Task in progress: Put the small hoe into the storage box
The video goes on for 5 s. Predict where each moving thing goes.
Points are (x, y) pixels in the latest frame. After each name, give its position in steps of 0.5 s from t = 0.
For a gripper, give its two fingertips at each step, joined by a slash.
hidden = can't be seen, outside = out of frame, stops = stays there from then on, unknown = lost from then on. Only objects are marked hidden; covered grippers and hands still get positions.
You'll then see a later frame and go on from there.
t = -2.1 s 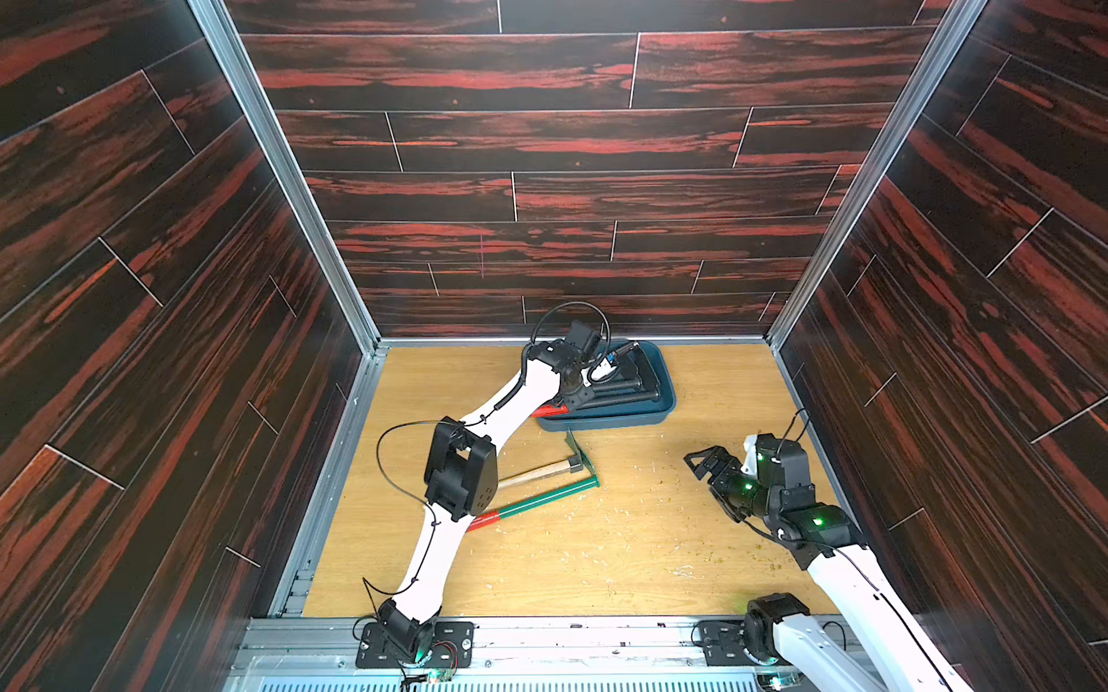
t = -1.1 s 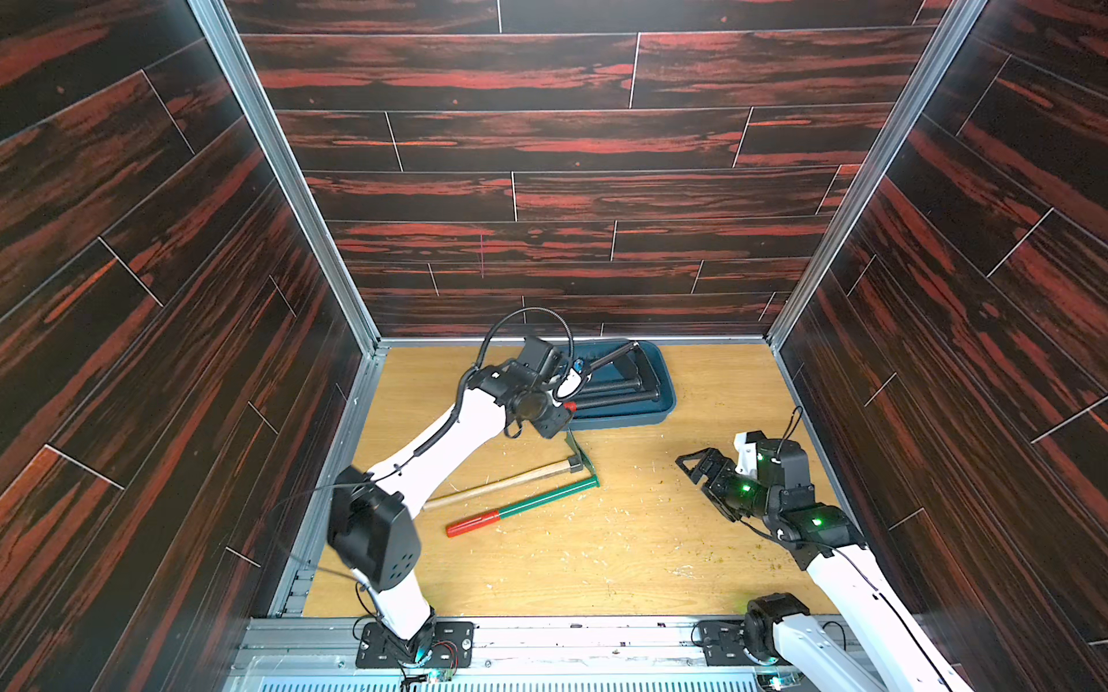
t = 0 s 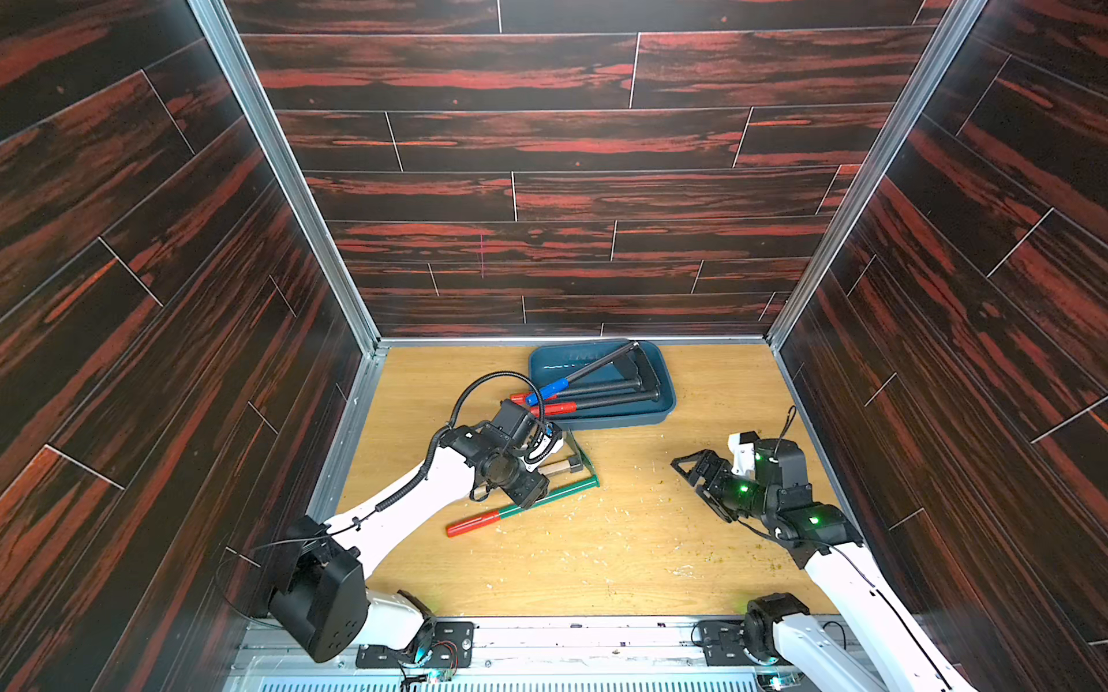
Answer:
green hoe with red grip: (532, 493) (532, 493) (532, 493) (532, 493) (535, 505) (542, 502) (561, 497) (586, 491) (610, 495) stops
robot's left gripper: (526, 478)/(544, 495) (523, 484)/(540, 501) (528, 493)/(544, 509) (530, 499)/(543, 512) (539, 504)/(545, 511) (543, 503)/(549, 511) (564, 499)/(569, 508) (592, 493)/(597, 502) (613, 498)/(618, 507) (613, 496)/(622, 510) (594, 498)/(605, 515)

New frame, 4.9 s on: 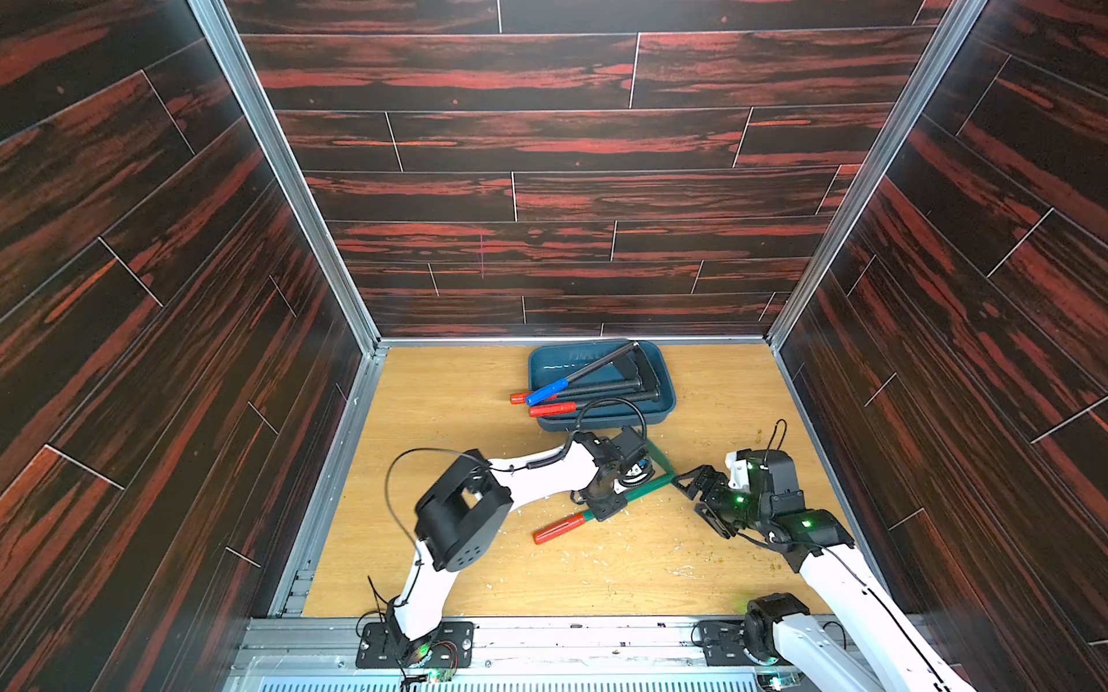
green hoe with red grip: (611, 495) (611, 495) (611, 494) (610, 494) (610, 492) (612, 485) (615, 479) (617, 475) (625, 474) (634, 474) (640, 476)
robot's left gripper: (598, 498)/(609, 514) (583, 506)/(595, 522) (586, 508)/(597, 523) (584, 511)/(596, 525) (587, 512)/(593, 520) (590, 502)/(596, 510) (595, 493)/(601, 502) (600, 486)/(606, 495) (609, 483)/(615, 493) (621, 484)/(628, 494) (628, 488)/(634, 497)
robot's right gripper: (673, 480)/(694, 507) (672, 479)/(693, 505) (672, 479)/(693, 505) (672, 479)/(693, 504) (671, 480)/(692, 505) (668, 476)/(687, 503) (668, 478)/(687, 505) (666, 478)/(683, 505) (656, 478)/(667, 504) (641, 470)/(648, 494) (642, 475)/(644, 488)

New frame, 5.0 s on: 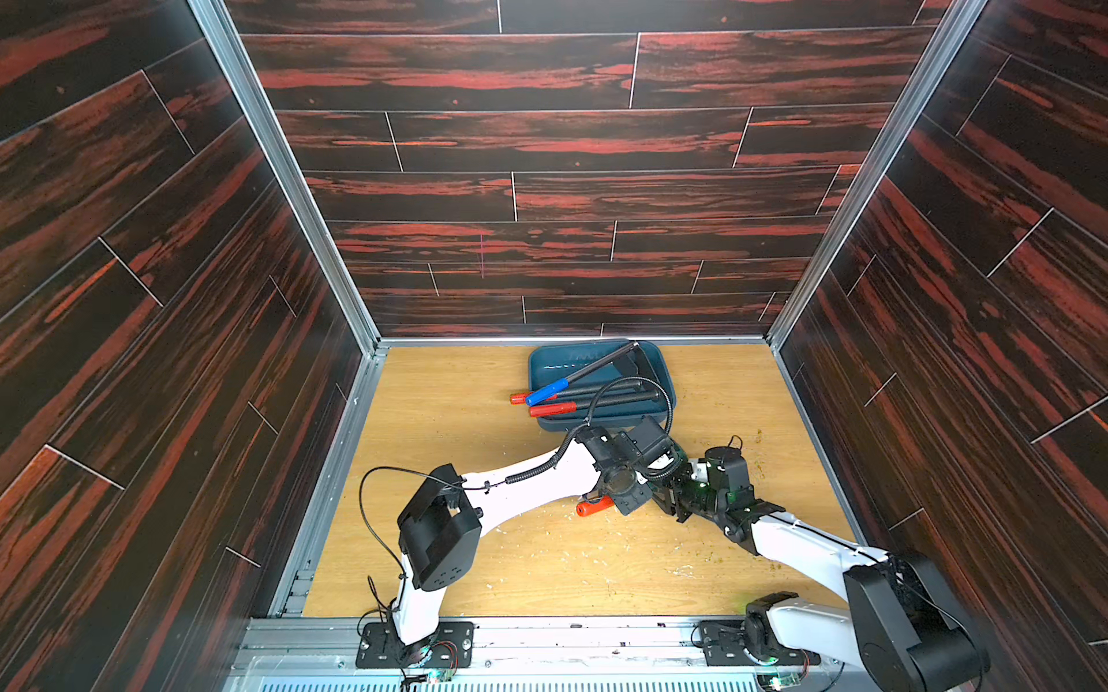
green hoe with red grip: (641, 476) (644, 480) (652, 484) (660, 486) (664, 485) (666, 480) (670, 476) (664, 472) stops
robot's left gripper: (628, 488)/(634, 497) (629, 494)/(636, 503) (635, 498)/(642, 507) (641, 505)/(650, 516) (643, 509)/(652, 520) (644, 508)/(652, 516) (643, 505)/(652, 514) (644, 492)/(652, 502) (646, 483)/(654, 493) stops
robot's right gripper: (642, 475)/(645, 488) (645, 479)/(646, 489) (654, 479)/(656, 488) (661, 482)/(664, 490) (665, 482)/(668, 490) (667, 479)/(670, 488) (667, 477)/(670, 485) (667, 469)/(672, 481) (666, 471)/(673, 486) (663, 466)/(669, 480) (658, 463)/(662, 476)

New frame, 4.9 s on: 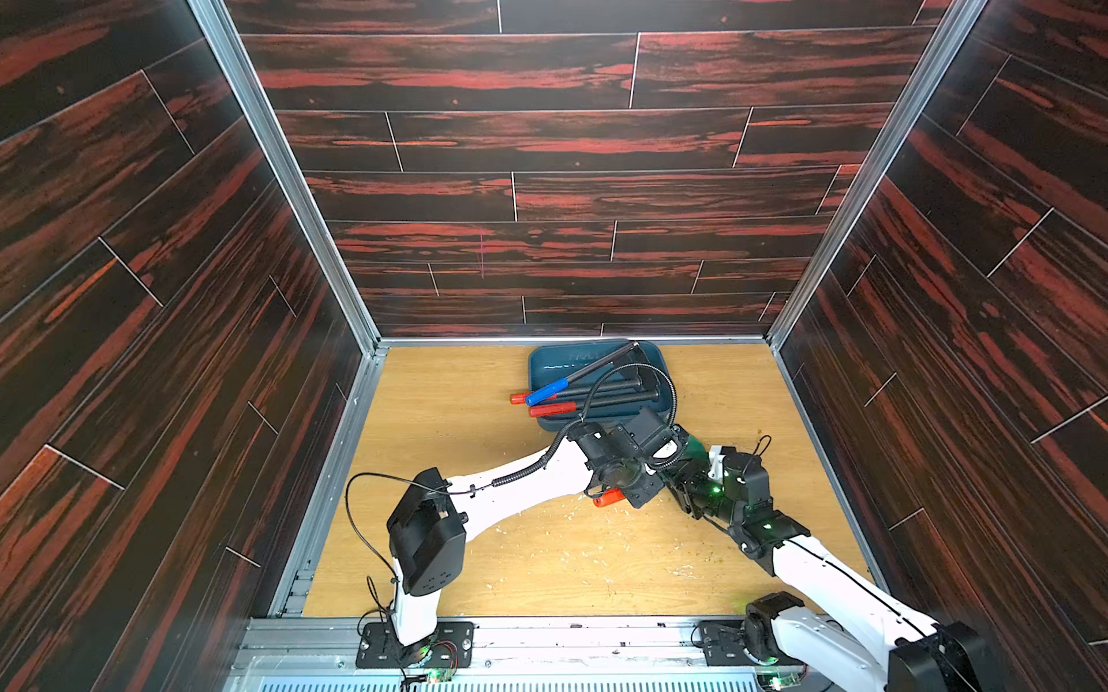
green hoe with red grip: (658, 469) (661, 473) (668, 474) (680, 468) (687, 466) (690, 462) (691, 460) (687, 460) (682, 460) (681, 458) (673, 444)
robot's left gripper: (645, 480)/(653, 489) (652, 488)/(655, 492) (661, 495)/(667, 502) (652, 494)/(670, 513) (657, 496)/(674, 513) (662, 501)/(671, 509) (659, 500)/(669, 509) (654, 493)/(662, 502) (652, 484)/(660, 494) (652, 477)/(659, 488) (638, 465)/(646, 476)
robot's right gripper: (658, 463)/(664, 478) (660, 462)/(662, 469) (665, 464)/(668, 472) (677, 457)/(680, 464) (683, 457)/(686, 463) (689, 454)/(692, 460) (686, 454)/(690, 462) (682, 456)/(688, 467) (679, 454)/(688, 468) (680, 451)/(692, 469) (687, 450)/(702, 470)

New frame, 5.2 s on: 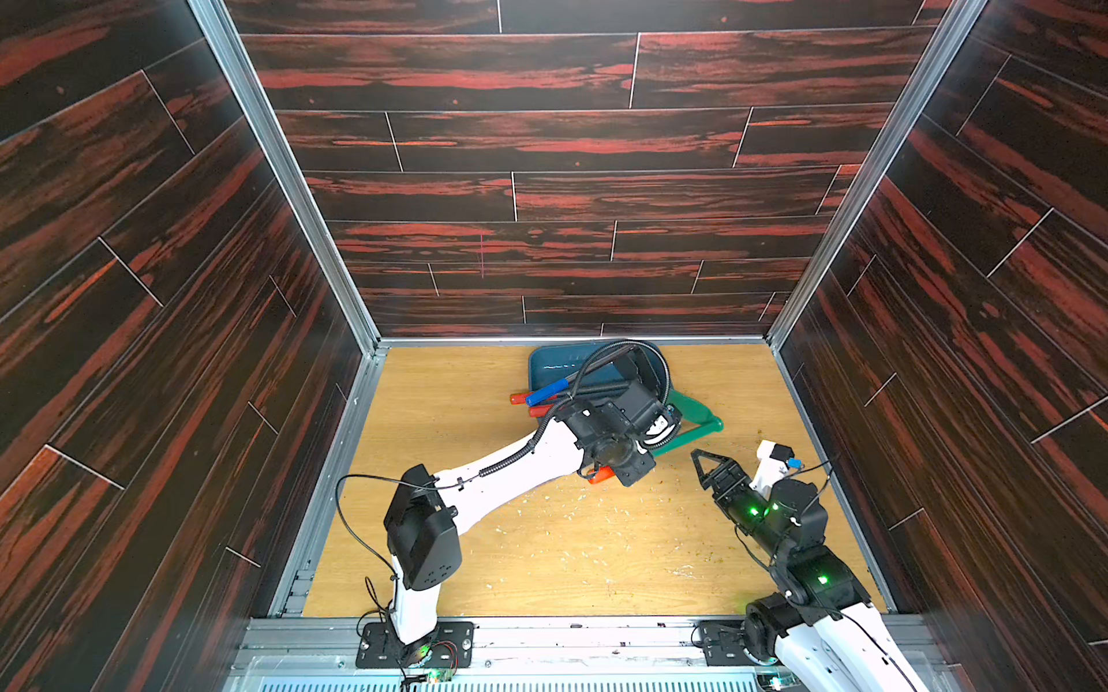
green hoe with red grip: (667, 436) (647, 412) (628, 384) (627, 375) (620, 384) (618, 383) (617, 382) (618, 383) (614, 394) (612, 402) (611, 403)
robot's left gripper: (634, 455)/(642, 465) (615, 434)/(623, 443) (597, 401)/(604, 410) (595, 393)/(602, 402) (592, 398)/(598, 407) (591, 393)/(596, 402) (592, 393)/(597, 402) (591, 398)/(596, 407) (584, 406)/(590, 416) (579, 407)/(587, 420) (573, 403)/(582, 417)

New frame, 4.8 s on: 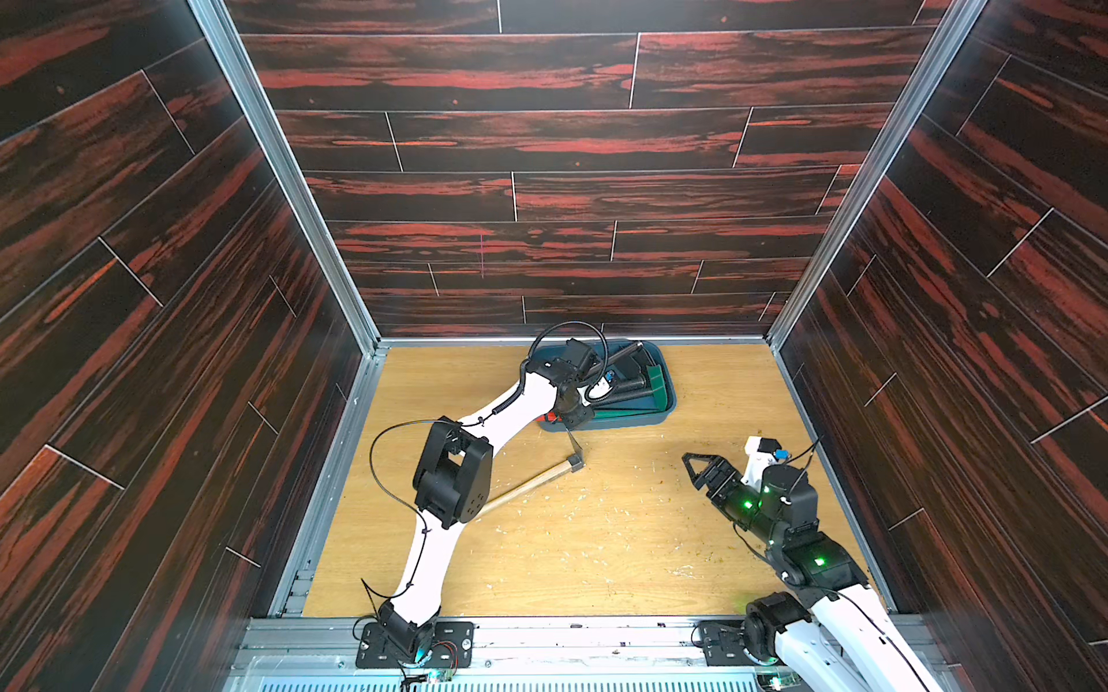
small hoe with wooden handle: (514, 488) (514, 488) (514, 488) (514, 488) (514, 488) (514, 488) (516, 491) (517, 493) (523, 499) (529, 503) (544, 491)
robot's left gripper: (575, 408)/(583, 421) (572, 390)/(583, 405) (557, 397)/(571, 412) (541, 432)/(555, 446) (537, 463)/(554, 477) (532, 476)/(549, 489) (534, 479)/(551, 492) (534, 478)/(549, 490) (537, 484)/(547, 491) (545, 488)/(552, 494) (568, 480)/(575, 487)
robot's right gripper: (685, 456)/(705, 477) (689, 453)/(711, 473) (683, 461)/(708, 478) (675, 467)/(699, 483) stops

